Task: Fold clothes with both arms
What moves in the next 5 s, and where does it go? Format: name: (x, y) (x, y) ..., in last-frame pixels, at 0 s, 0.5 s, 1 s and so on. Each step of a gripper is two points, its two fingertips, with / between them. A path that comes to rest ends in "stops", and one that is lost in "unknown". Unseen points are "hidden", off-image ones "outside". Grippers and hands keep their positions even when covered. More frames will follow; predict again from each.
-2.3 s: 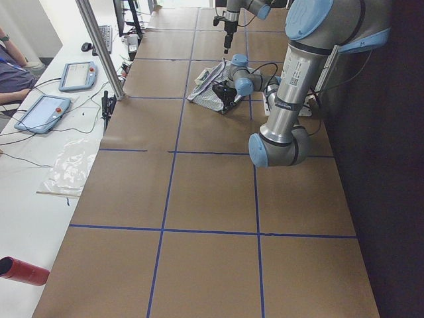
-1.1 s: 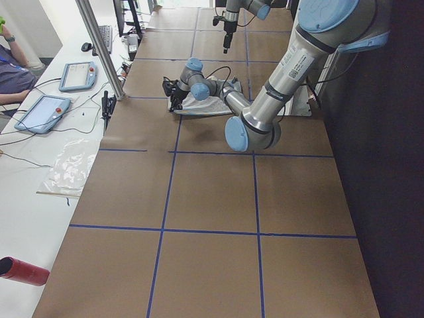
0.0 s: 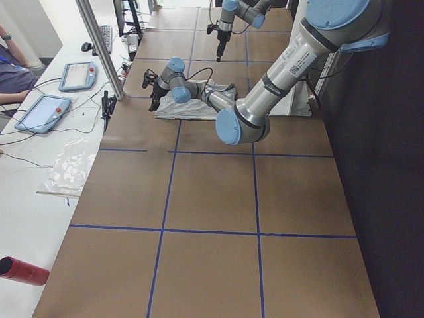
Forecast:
robot's left gripper: (153, 111)/(155, 98) (164, 103)/(165, 91) (168, 103)/(170, 90) (168, 104)/(170, 91) (168, 104)/(170, 91) (169, 104)/(170, 91) (169, 106)/(170, 93) (169, 108)/(170, 95) (168, 110)/(169, 97) stops
robot's right gripper: (217, 67)/(220, 60) (220, 80)/(219, 72) (226, 90)/(225, 81) (228, 92)/(226, 82) (227, 88)/(224, 78) (229, 74)/(226, 65) (222, 80)/(219, 72) (218, 89)/(215, 81) (217, 91)/(214, 83) (215, 93)/(212, 84) (213, 92)/(210, 82)

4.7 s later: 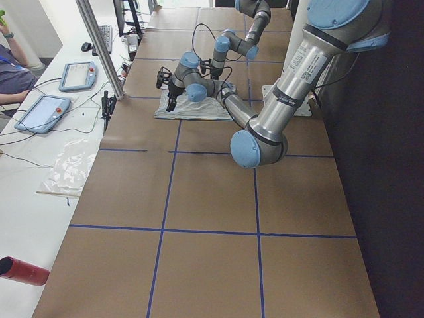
robot's right gripper: (214, 93)/(211, 84) (212, 90)/(210, 81) (213, 81)/(211, 71) (210, 74)/(208, 64) (213, 82)/(210, 72) (220, 88)/(216, 78) (220, 91)/(216, 81) stops

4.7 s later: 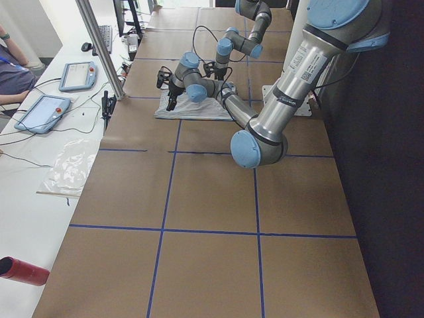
robot's left gripper: (168, 111)/(170, 97) (168, 110)/(169, 97) (168, 110)/(170, 97) (168, 110)/(170, 97) (168, 111)/(169, 97) (168, 112)/(169, 99) (168, 111)/(169, 97) (169, 110)/(170, 97) (169, 106)/(171, 92) (170, 99)/(172, 85) (170, 97)/(173, 83)
robot's right gripper: (221, 92)/(216, 81) (221, 91)/(217, 81) (218, 89)/(214, 78) (217, 87)/(213, 77) (212, 81)/(208, 70) (203, 63)/(199, 53) (189, 63)/(185, 53) (178, 76)/(174, 66) (182, 85)/(177, 75) (187, 90)/(182, 80) (185, 88)/(181, 78)

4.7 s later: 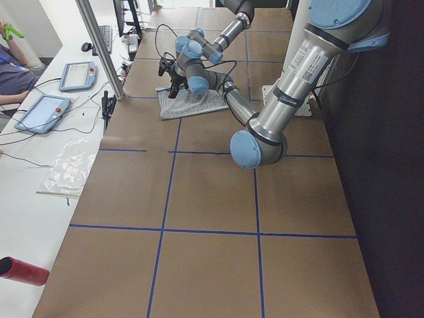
robot's left gripper: (170, 98)/(172, 84) (170, 96)/(173, 82) (170, 95)/(172, 81) (170, 95)/(173, 80) (187, 96)/(186, 82) (214, 103)/(209, 91) (230, 107)/(223, 96) (238, 106)/(231, 97) (239, 106)/(232, 98) stops
robot's right gripper: (187, 90)/(183, 80) (184, 86)/(180, 77) (177, 76)/(173, 67) (169, 65)/(165, 55) (172, 60)/(169, 52) (184, 53)/(182, 45) stops

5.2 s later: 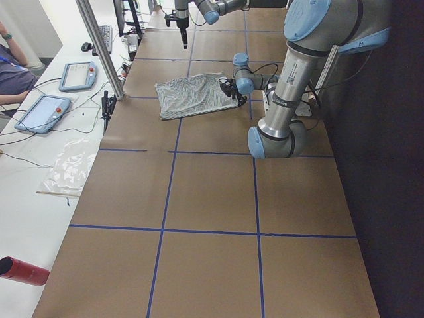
robot's right gripper: (186, 50)/(184, 43) (186, 50)/(184, 43) (187, 51)/(186, 43) (197, 61)/(199, 53) (211, 74)/(218, 67) (219, 82)/(227, 75) (224, 88)/(232, 81) (225, 89)/(233, 82) (226, 89)/(232, 83) (227, 87)/(229, 85) (227, 85)/(227, 85)

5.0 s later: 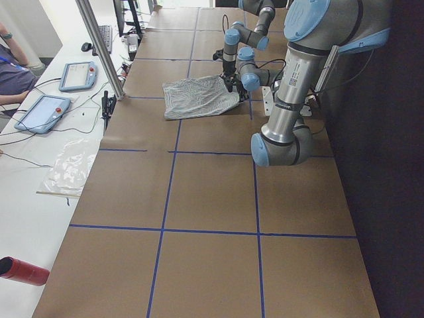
striped shirt: (201, 97) (208, 98) (215, 98) (214, 98) (209, 99) (204, 99) (200, 99) stops
robot's left gripper: (241, 102)/(241, 102) (245, 100)/(245, 99) (255, 97)/(254, 97) (248, 97)/(248, 96) (230, 101)/(230, 101) (207, 102)/(207, 102) (168, 117)/(167, 111) (165, 122)/(164, 108) (178, 118)/(177, 105) (187, 114)/(185, 106) (188, 112)/(187, 111)
robot's right gripper: (227, 85)/(227, 85) (232, 84)/(233, 84) (245, 82)/(246, 82) (239, 83)/(240, 83) (223, 81)/(224, 81) (204, 83)/(204, 83) (179, 83)/(183, 81) (169, 75)/(177, 70) (169, 64)/(175, 57) (168, 58)/(173, 51) (168, 58)/(173, 50)

